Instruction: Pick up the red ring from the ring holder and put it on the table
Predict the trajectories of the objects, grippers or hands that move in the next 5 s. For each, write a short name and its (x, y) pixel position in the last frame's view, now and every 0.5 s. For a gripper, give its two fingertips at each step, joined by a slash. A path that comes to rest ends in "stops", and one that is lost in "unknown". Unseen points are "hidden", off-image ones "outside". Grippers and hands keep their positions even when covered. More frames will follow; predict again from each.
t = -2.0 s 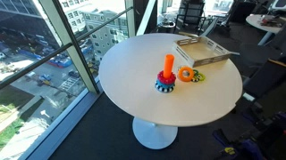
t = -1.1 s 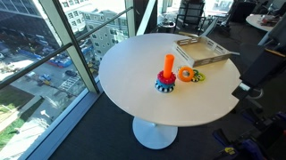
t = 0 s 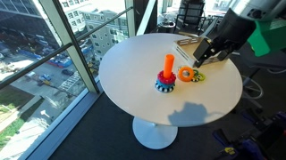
gripper: (219, 60)/(198, 66) (209, 62)/(190, 68) (205, 61)/(186, 67) (204, 67)/(185, 70) (192, 73)/(175, 76) (185, 75)/(168, 79) (180, 77)/(165, 81) (178, 78)/(162, 80) stops

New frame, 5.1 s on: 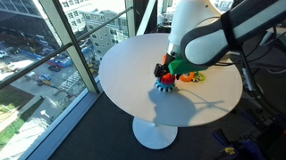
red ring: (167, 78) (167, 79) (167, 80) (167, 80) (167, 80) (167, 80) (167, 79) (167, 77) (168, 74) (169, 69) (171, 61)
gripper: (177, 79)/(160, 81) (178, 82)/(161, 84) (182, 85)/(165, 87) (181, 85)/(164, 87) (180, 84)/(164, 86) (178, 81)/(162, 83) (178, 80)/(162, 82) (178, 79)/(164, 81) (178, 77)/(164, 79) (177, 72)/(163, 73) (179, 65)/(164, 65)

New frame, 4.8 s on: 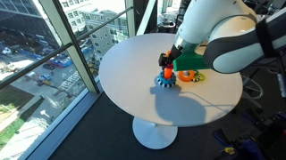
red ring: (169, 64) (172, 55) (178, 48) (189, 46) (201, 50) (205, 62) (207, 72) (208, 78) (208, 83) (209, 87) (209, 87)
gripper: (178, 68)/(164, 68) (180, 60)/(164, 60) (183, 53)/(166, 51) (194, 51)/(178, 49) (206, 56)/(190, 53) (212, 69)/(196, 66) (214, 79)/(198, 77) (217, 86)/(201, 86) (217, 90)/(201, 90) (217, 90)/(202, 91) (220, 90)/(201, 90)

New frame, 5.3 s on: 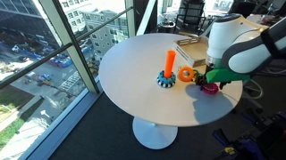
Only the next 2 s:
gripper: (220, 88)/(202, 89) (219, 82)/(200, 84) (223, 74)/(203, 78) (231, 61)/(210, 67) (233, 54)/(211, 60)

